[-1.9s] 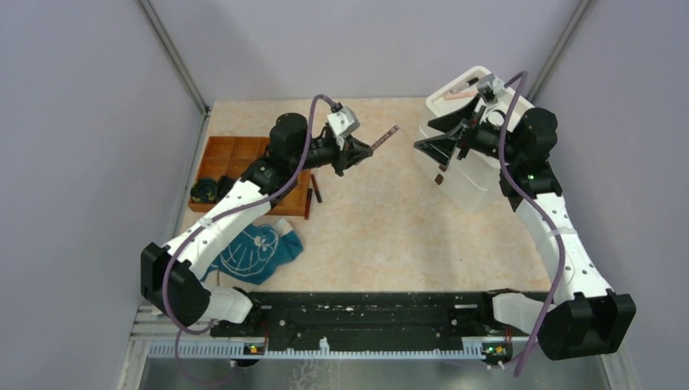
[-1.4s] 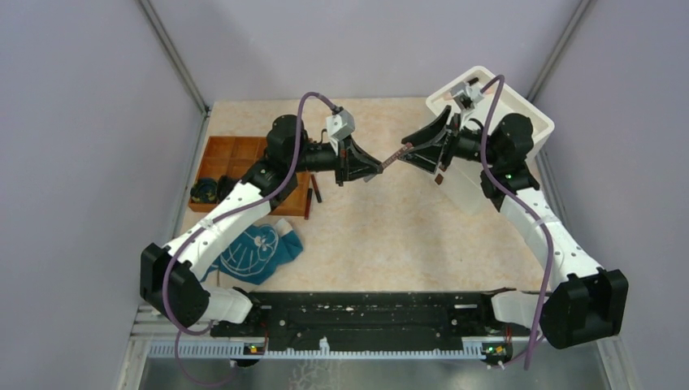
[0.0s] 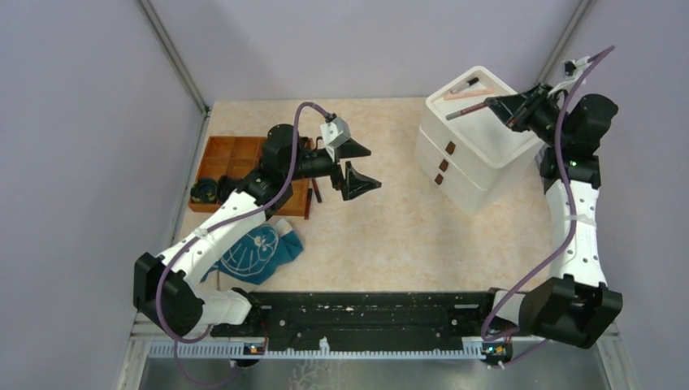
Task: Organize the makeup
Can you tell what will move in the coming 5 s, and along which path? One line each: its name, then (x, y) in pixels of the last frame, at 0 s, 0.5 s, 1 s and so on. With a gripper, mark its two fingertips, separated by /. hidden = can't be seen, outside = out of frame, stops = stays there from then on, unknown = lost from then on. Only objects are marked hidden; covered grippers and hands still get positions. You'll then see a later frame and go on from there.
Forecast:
robot's left gripper: (371, 153)/(381, 182) (371, 155)/(381, 184) (370, 156)/(380, 185) (370, 156)/(380, 185) (370, 156)/(380, 185) (370, 157)/(380, 186) (368, 156)/(378, 186) (353, 157)/(368, 186) (321, 180)/(338, 206) (315, 197)/(332, 220) (317, 195)/(334, 211)
robot's right gripper: (489, 99)/(491, 99) (495, 100)/(496, 101) (493, 94)/(499, 103) (484, 86)/(496, 100) (479, 84)/(495, 101) (471, 84)/(490, 99) (465, 80)/(484, 94) (465, 81)/(486, 94) (469, 88)/(492, 96) (456, 131)/(478, 131) (457, 132)/(480, 127)

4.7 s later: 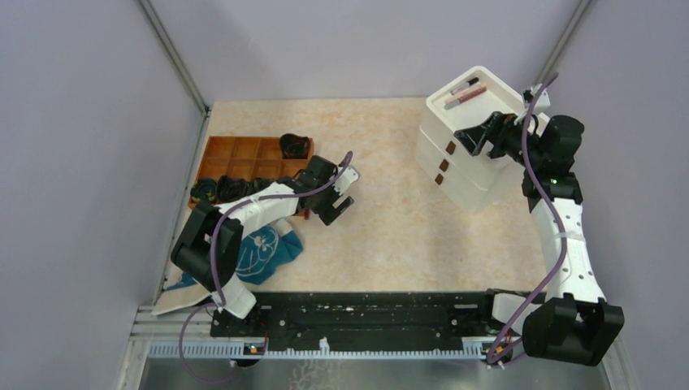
brown-red lip gloss with black cap: hidden hidden hidden hidden hidden hidden (327, 182) (344, 191) (358, 183) (369, 178) (377, 189)
robot's left gripper: (316, 195)/(334, 216) (316, 196)/(332, 211) (317, 198)/(332, 209) (318, 191)/(334, 201) (318, 186)/(335, 195) (320, 181)/(340, 190) (323, 182)/(333, 186) (341, 195)/(343, 195) (354, 186)/(355, 187) (365, 181)/(365, 182) (375, 188)/(374, 190)
robot's right gripper: (456, 131)/(478, 129) (457, 133)/(480, 129) (457, 133)/(480, 128) (457, 133)/(480, 128) (456, 136)/(479, 130) (456, 136)/(479, 130) (455, 136)/(479, 130) (456, 136)/(479, 130) (445, 138)/(466, 126) (401, 168)/(409, 146) (384, 177)/(384, 164)

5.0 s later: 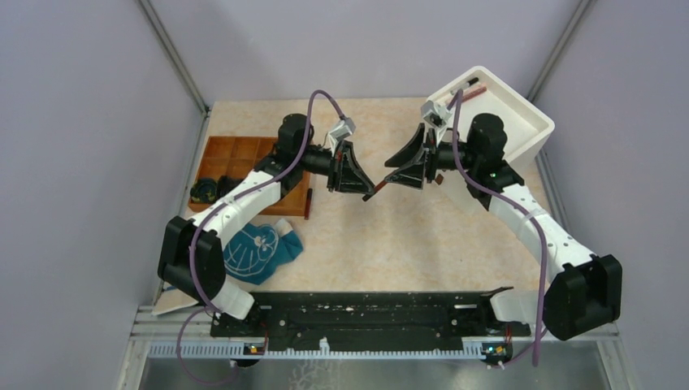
brown-red lip gloss with black cap: (377, 189) (377, 187) (408, 159) (443, 133) (479, 108) (484, 116) (486, 130) (489, 144) (489, 144) (491, 140) (494, 136)
robot's left gripper: (375, 188)/(374, 190) (375, 188)/(375, 189) (369, 169)/(370, 196) (360, 174)/(365, 202) (358, 175)/(363, 204) stops
robot's right gripper: (384, 177)/(384, 164) (384, 175)/(384, 174) (419, 147)/(420, 146) (501, 98)/(503, 98) (495, 100)/(496, 101) (490, 96)/(496, 102) (482, 90)/(492, 99) (487, 93)/(505, 91) (487, 135)/(504, 124) (490, 149)/(502, 140) (492, 139)/(497, 133)

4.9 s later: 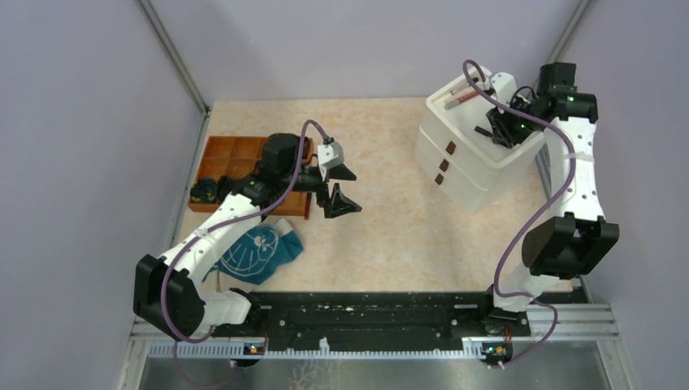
brown-red lip gloss with black cap: (493, 137) (498, 128) (500, 122) (499, 123) (495, 125) (489, 124) (491, 119) (488, 114) (479, 110) (471, 108) (468, 107)
robot's right gripper: (493, 141)/(499, 134) (484, 123)/(487, 118) (485, 122)/(495, 107) (494, 127)/(505, 112) (493, 126)/(494, 124) (479, 123)/(480, 123) (488, 114)/(489, 115) (494, 112)/(495, 113) (482, 104)/(486, 107) (471, 100)/(476, 104) (464, 108)/(469, 112)

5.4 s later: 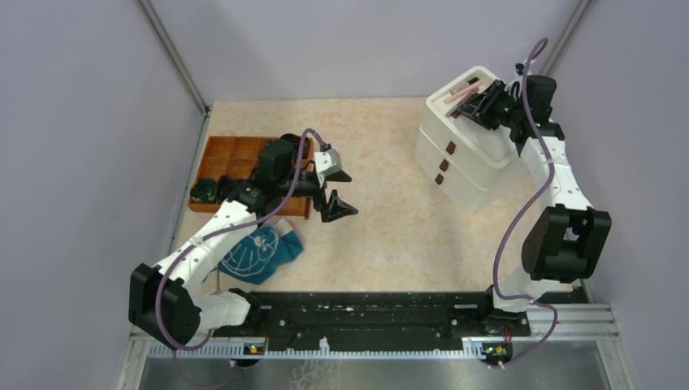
red lip gloss with black cap: (308, 204) (308, 204) (308, 204) (308, 204) hidden hidden hidden hidden hidden hidden (338, 200)
robot's left gripper: (352, 180)/(358, 210) (348, 178)/(356, 208) (337, 174)/(349, 204) (316, 182)/(333, 206) (312, 204)/(326, 224) (304, 220)/(318, 239) (302, 219)/(317, 240) (304, 216)/(320, 237) (310, 209)/(325, 227) (325, 205)/(329, 211) (335, 206)/(335, 206)
robot's right gripper: (459, 107)/(464, 112) (460, 101)/(465, 105) (474, 99)/(480, 103) (477, 102)/(494, 102) (459, 145)/(474, 140) (457, 150)/(472, 143) (457, 150)/(472, 143) (457, 151)/(472, 143) (457, 151)/(472, 143) (457, 151)/(472, 143) (441, 152)/(455, 142)

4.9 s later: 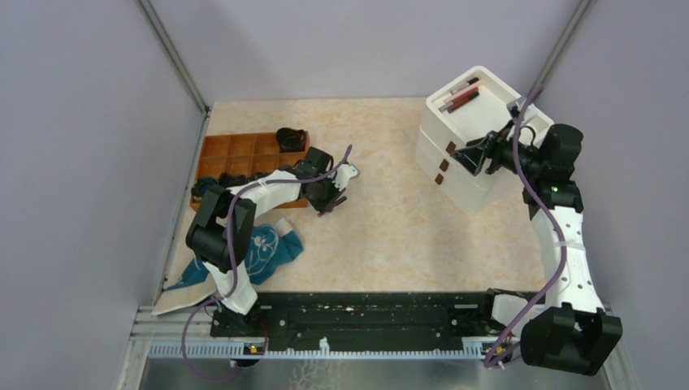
red lip gloss with black cap: (333, 206) (358, 178) (373, 174) (377, 180) (400, 164) (475, 111) (484, 110) (478, 111) (474, 111) (471, 109) (467, 108)
robot's left gripper: (331, 209)/(331, 209) (355, 182)/(355, 182) (372, 177)/(372, 177) (377, 183)/(377, 183) (377, 170)/(376, 192) (364, 161)/(369, 191) (360, 165)/(366, 196) stops
robot's right gripper: (451, 151)/(466, 143) (405, 161)/(416, 139) (390, 177)/(393, 154) (381, 173)/(381, 163) (388, 163)/(388, 161) (488, 99)/(489, 99) (499, 99)/(500, 101) (488, 96)/(491, 100) (482, 99)/(487, 106) (472, 99)/(478, 106) (468, 99)/(474, 106)

